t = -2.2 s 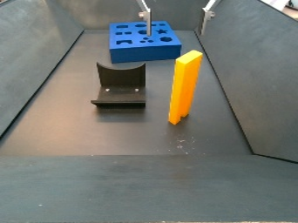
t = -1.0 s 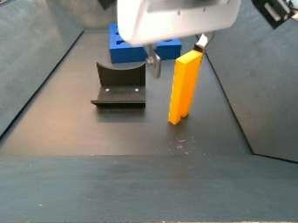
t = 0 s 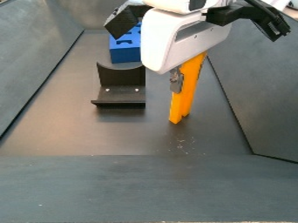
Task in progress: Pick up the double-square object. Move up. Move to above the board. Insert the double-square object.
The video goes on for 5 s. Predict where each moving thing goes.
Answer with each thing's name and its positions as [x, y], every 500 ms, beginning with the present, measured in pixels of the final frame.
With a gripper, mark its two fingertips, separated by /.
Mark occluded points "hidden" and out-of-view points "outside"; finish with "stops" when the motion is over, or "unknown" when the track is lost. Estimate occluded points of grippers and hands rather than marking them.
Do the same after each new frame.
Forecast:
yellow double-square peg: [187, 85] [188, 86] [190, 81] [192, 72] [182, 46] [168, 25] [161, 14] [157, 6] hidden hidden hidden
gripper: [179, 88]/[190, 81] [179, 87]/[190, 80] [182, 88]/[193, 81] [183, 75]/[195, 68] [176, 53]/[188, 47] [162, 15]/[176, 14] outside outside outside outside outside

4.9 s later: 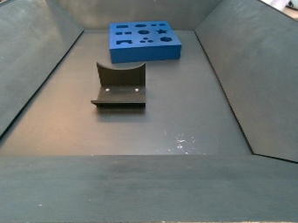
yellow double-square peg: hidden hidden hidden hidden hidden hidden hidden [123, 4] [123, 5] [122, 8] [121, 11]
gripper: outside outside outside outside outside outside outside outside outside outside [115, 4]/[126, 4]

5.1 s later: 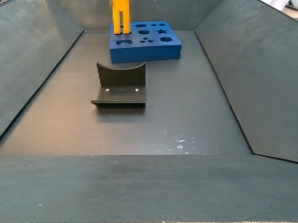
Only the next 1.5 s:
gripper: [115, 4]/[126, 4] [116, 5]/[127, 5] [117, 6]/[129, 6] [117, 15]/[128, 15]

